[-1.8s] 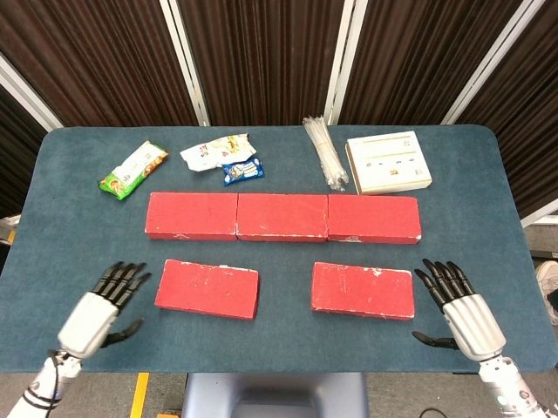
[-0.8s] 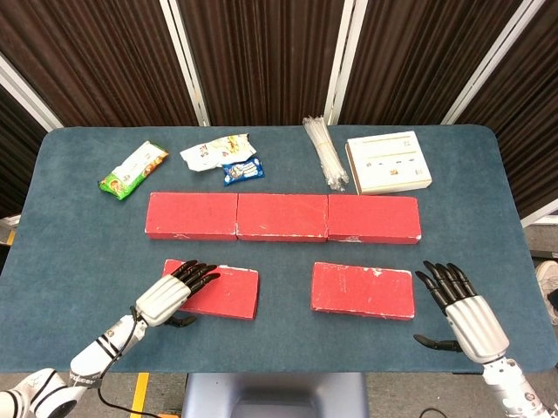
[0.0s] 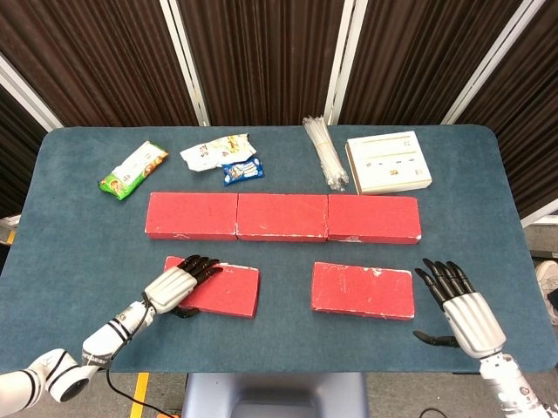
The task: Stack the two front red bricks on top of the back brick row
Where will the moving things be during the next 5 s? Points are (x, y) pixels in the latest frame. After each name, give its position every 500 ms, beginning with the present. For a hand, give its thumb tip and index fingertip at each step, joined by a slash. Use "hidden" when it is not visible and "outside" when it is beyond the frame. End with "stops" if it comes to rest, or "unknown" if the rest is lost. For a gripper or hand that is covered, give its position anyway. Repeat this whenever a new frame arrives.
red brick: (208, 286) (206, 283) (205, 258) (212, 210) (228, 204) (229, 208) stops
left robot hand: (199, 310)/(222, 269) (197, 306)/(220, 262) (197, 282)/(216, 237) (205, 235)/(221, 188) (222, 228)/(239, 182) (224, 232)/(241, 187) (223, 234)/(240, 189) (223, 235)/(239, 191) (223, 235)/(239, 190) (222, 234)/(239, 190) (219, 231)/(237, 188)
right robot hand: (414, 333)/(415, 269) (412, 333)/(413, 269) (413, 333)/(413, 270) (417, 328)/(422, 265) (420, 322)/(426, 259) stops

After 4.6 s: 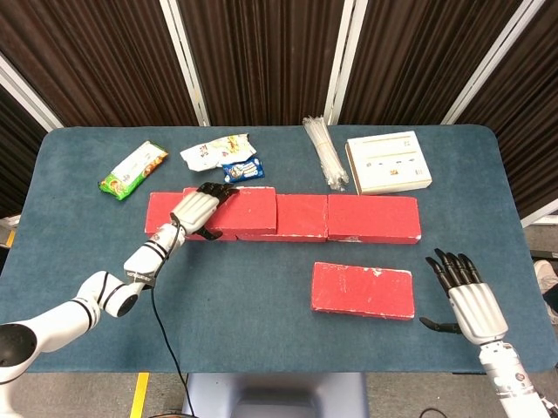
red brick: (363, 291) (363, 291) (363, 291) (363, 291) (363, 291) (363, 276) (342, 220) (335, 200) (332, 207) (329, 210) (329, 211)
left robot hand: (221, 233)/(239, 190) (219, 231)/(237, 187) (158, 269)/(167, 222) (112, 297)/(113, 247) (109, 295)/(110, 244) stops
right robot hand: (419, 319)/(426, 258) (418, 320)/(423, 259) (383, 324)/(382, 264) (353, 323)/(347, 266) (342, 316)/(336, 262) (341, 301)/(333, 247) (321, 247)/(309, 193) (315, 224)/(304, 173) (313, 230)/(302, 181) (309, 234)/(300, 184) (309, 235)/(298, 185)

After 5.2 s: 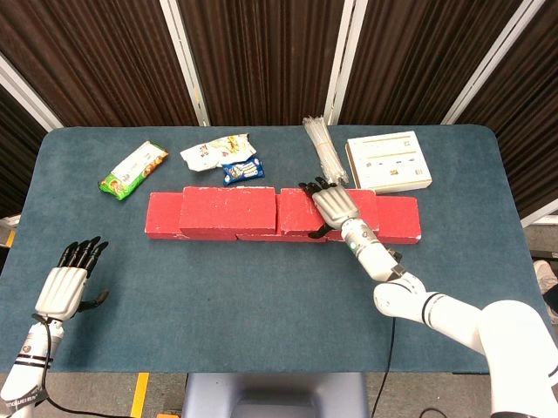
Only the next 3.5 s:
right robot hand: (309, 235)/(298, 185) (311, 235)/(299, 185) (310, 235)/(299, 184) (344, 223)/(338, 165) (398, 219)/(401, 191) (381, 225)/(378, 202) (376, 226)/(372, 201) (382, 227)/(379, 183)

